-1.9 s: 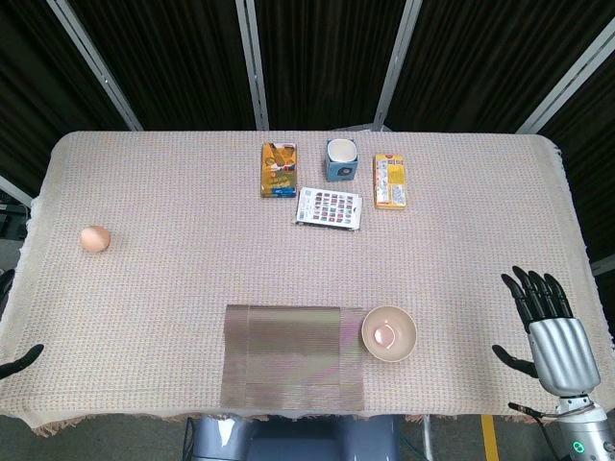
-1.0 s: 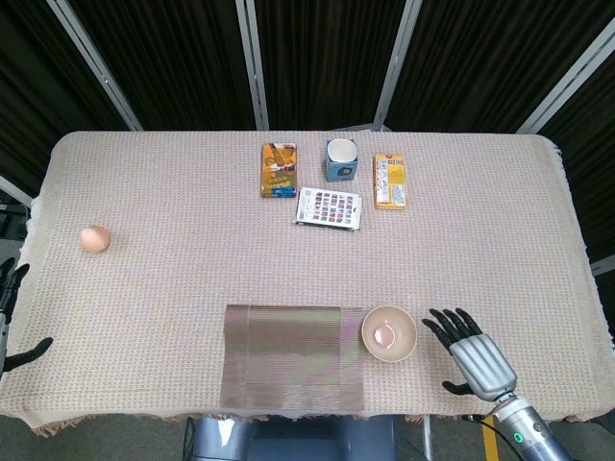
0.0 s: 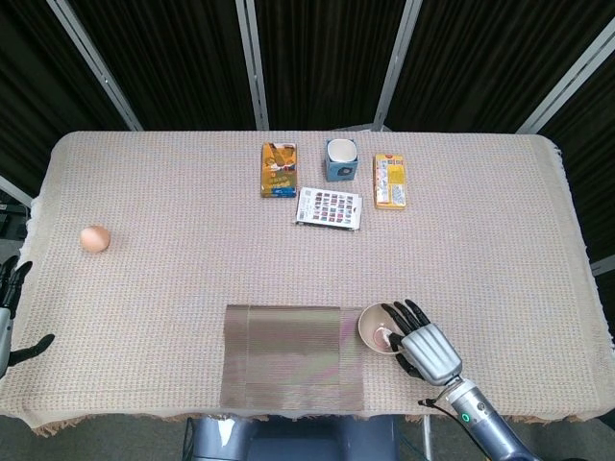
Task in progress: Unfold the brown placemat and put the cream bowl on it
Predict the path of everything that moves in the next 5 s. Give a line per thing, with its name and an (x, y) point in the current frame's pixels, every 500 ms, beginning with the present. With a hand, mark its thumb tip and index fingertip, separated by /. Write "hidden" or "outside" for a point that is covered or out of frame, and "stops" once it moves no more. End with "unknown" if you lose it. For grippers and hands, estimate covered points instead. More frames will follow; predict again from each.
cream bowl: (385, 328) (410, 269) (460, 231) (472, 240) stops
left robot hand: (53, 336)/(31, 263) (53, 336)/(31, 262) (54, 335)/(32, 262) (55, 336)/(32, 263) (109, 351)/(116, 290) (173, 374)/(203, 334) (212, 400)/(241, 380) (214, 411)/(241, 394) (215, 411)/(241, 394) (222, 410)/(247, 394) (226, 408)/(250, 392)
right robot hand: (398, 356)/(393, 344) (422, 297)/(420, 285) (466, 256)/(466, 242) (468, 267)/(474, 215) (481, 307)/(492, 239) (495, 336)/(509, 264) (499, 339)/(513, 268) (501, 338)/(515, 267) stops

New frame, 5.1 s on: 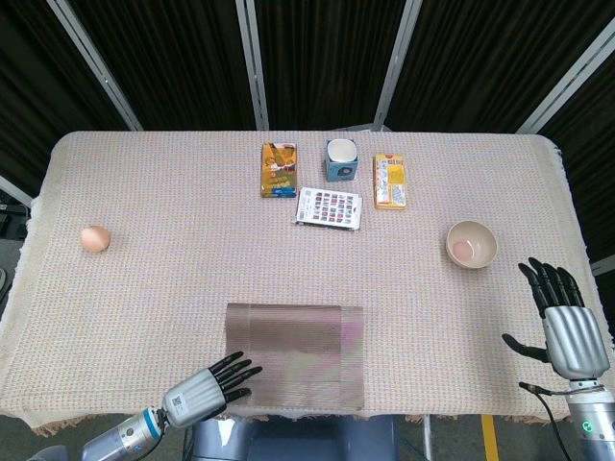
brown placemat: (294, 356) (295, 355) (295, 354) (296, 354) (296, 352) (295, 352) (295, 351) (296, 350) (290, 339) (277, 311) (270, 302)
left robot hand: (226, 407)/(250, 392) (228, 405)/(251, 393) (231, 400)/(253, 387) (231, 397)/(252, 384) (233, 391)/(250, 378) (236, 385)/(244, 376) (237, 379)/(243, 371) (245, 344)/(250, 337) (238, 283)/(243, 278) (193, 242)/(196, 237) (151, 244)/(147, 202)
right robot hand: (504, 336)/(520, 264) (504, 336)/(519, 264) (504, 336)/(519, 264) (504, 336)/(520, 264) (504, 336)/(520, 264) (504, 335)/(521, 263) (504, 335)/(521, 263) (505, 335)/(522, 263) (507, 334)/(524, 262) (509, 333)/(525, 261) (489, 341)/(494, 270)

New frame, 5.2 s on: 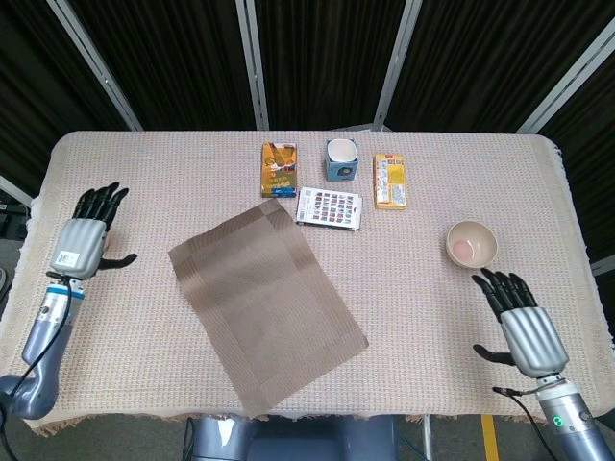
brown placemat: (268, 303) (268, 303) (268, 303) (268, 303) (268, 303) (267, 303) (265, 300) (266, 303) (284, 314) (330, 332) (339, 302)
left robot hand: (135, 256)/(127, 190) (84, 284)/(62, 212) (65, 296)/(38, 224) (68, 295)/(43, 223) (67, 295)/(42, 223) (67, 296)/(42, 224) (68, 296)/(44, 225) (69, 297)/(46, 226) (72, 298)/(50, 227) (80, 300)/(61, 229) (77, 299)/(58, 228)
right robot hand: (475, 347)/(473, 277) (413, 350)/(382, 293) (375, 355)/(331, 313) (368, 355)/(323, 316) (360, 351)/(318, 313) (352, 347)/(312, 311) (346, 341)/(316, 319) (344, 339)/(328, 327) (362, 338)/(354, 330) (408, 327)/(402, 320) (390, 263)/(379, 250)

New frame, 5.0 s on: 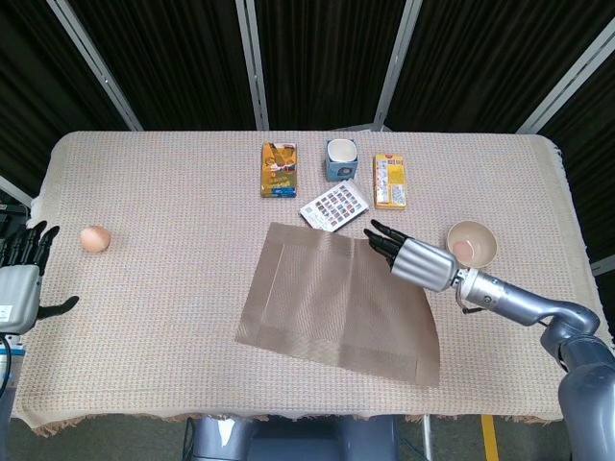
brown placemat: (339, 302) (346, 287) (347, 288) stops
left robot hand: (77, 299)/(58, 228) (80, 302)/(63, 231) (107, 308)/(104, 242) (180, 318)/(205, 273) (234, 330)/(257, 310) (247, 337)/(268, 319) (241, 337)/(263, 320) (247, 339)/(268, 324) (255, 339)/(273, 327) (260, 339)/(274, 330) (263, 339)/(271, 334)
right robot hand: (390, 263)/(379, 250) (410, 234)/(393, 211) (463, 261)/(454, 203) (507, 312)/(522, 245) (502, 323)/(518, 255) (504, 321)/(522, 253) (505, 320)/(524, 252) stops

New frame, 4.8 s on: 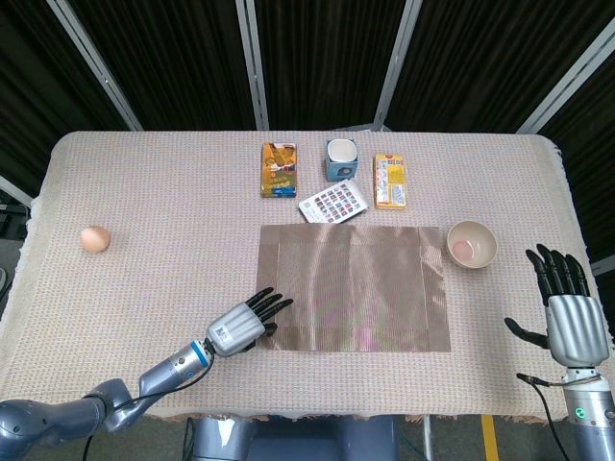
brown placemat: (352, 288) (352, 290) (340, 304) (322, 318) (305, 325) (302, 326) stops
left robot hand: (261, 339)/(271, 333) (266, 339)/(271, 336) (261, 369)/(266, 367) (236, 377)/(242, 374) (211, 375)/(217, 371) (206, 380)/(220, 370) (189, 380)/(230, 342) (139, 332)/(149, 276) (77, 285)/(51, 213) (75, 282)/(48, 211) (73, 280)/(45, 209)
right robot hand: (505, 320)/(528, 251) (506, 319)/(528, 251) (503, 320)/(524, 251) (501, 320)/(522, 251) (499, 321)/(520, 252) (499, 321)/(520, 252) (498, 321)/(518, 252) (493, 319)/(504, 252) (484, 307)/(484, 246) (470, 290)/(469, 237) (463, 263)/(465, 252)

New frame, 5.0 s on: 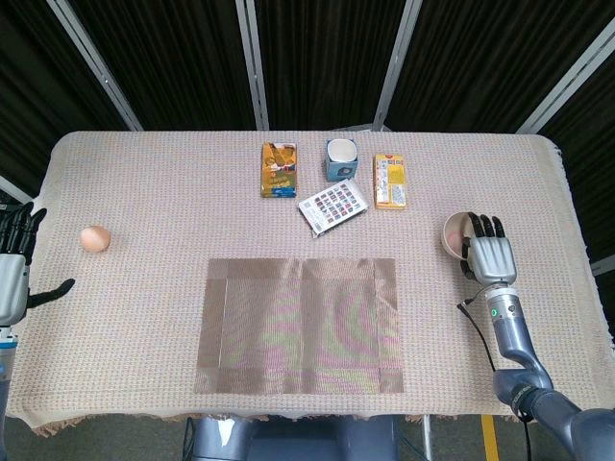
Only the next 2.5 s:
cream bowl: (465, 236) (434, 235) (337, 285) (293, 313) stops
left robot hand: (73, 280)/(45, 209) (75, 282)/(48, 211) (77, 284)/(51, 212) (77, 283)/(50, 213) (74, 285)/(46, 215) (64, 291)/(32, 221)
right robot hand: (463, 263)/(465, 252) (435, 264)/(436, 254) (356, 309)/(348, 297) (315, 331)/(298, 318) (326, 325)/(308, 307) (407, 309)/(385, 263)

